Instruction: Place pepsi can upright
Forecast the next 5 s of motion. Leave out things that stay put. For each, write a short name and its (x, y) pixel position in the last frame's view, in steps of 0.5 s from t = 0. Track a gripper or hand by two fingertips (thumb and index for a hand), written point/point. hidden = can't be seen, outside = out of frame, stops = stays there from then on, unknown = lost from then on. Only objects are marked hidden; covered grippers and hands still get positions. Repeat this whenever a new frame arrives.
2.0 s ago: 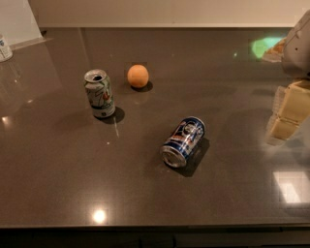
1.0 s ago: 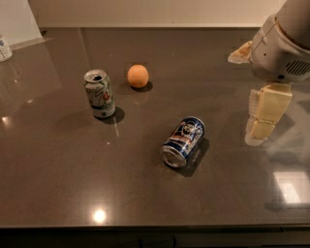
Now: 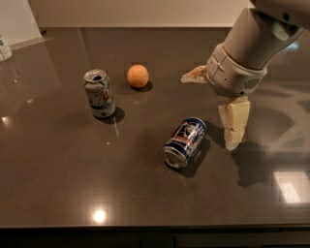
blue Pepsi can: (185, 143) (184, 143) (184, 142) (184, 142) (184, 142) (185, 140) (192, 134) (194, 113) (196, 94) (197, 82) (196, 80)
robot gripper: (182, 80)/(230, 149) (167, 93)/(226, 155) (161, 105)/(222, 158) (159, 116)/(218, 160) (156, 127)/(215, 162) (169, 133)/(203, 152) (176, 125)/(209, 143) (179, 104)/(211, 121) (181, 85)/(212, 102) (181, 72)/(213, 89) (180, 72)/(212, 87)

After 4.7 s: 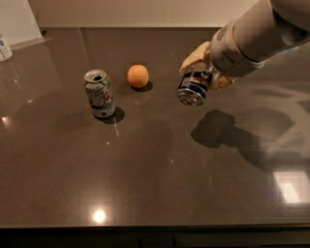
blue Pepsi can: (196, 81) (196, 80) (195, 76) (194, 73) (196, 74) (197, 74) (198, 73) (197, 70) (195, 69) (196, 68) (200, 69)
robot gripper: (180, 73)/(212, 88) (180, 72)/(211, 86) (179, 71)/(209, 83) (178, 72)/(204, 80) (179, 73)/(199, 77) (179, 75)/(195, 73) (180, 76)/(196, 68) (180, 76)/(195, 64) (178, 75)/(194, 62) (178, 75)/(195, 62) (183, 75)/(201, 62)

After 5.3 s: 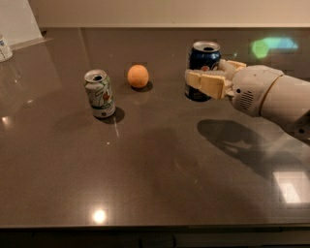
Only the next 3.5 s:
blue Pepsi can: (202, 71) (207, 74) (210, 77) (213, 80) (214, 83) (216, 85) (217, 87) (218, 89)
robot gripper: (186, 77)/(205, 63) (191, 79)/(210, 66) (195, 83)/(214, 69) (197, 86)/(217, 72) (199, 88)/(218, 74) (201, 90)/(220, 76) (202, 92)/(221, 78) (203, 92)/(223, 80)
human hand: outside outside outside outside outside outside (92, 12)/(90, 18) (138, 17)/(135, 22)

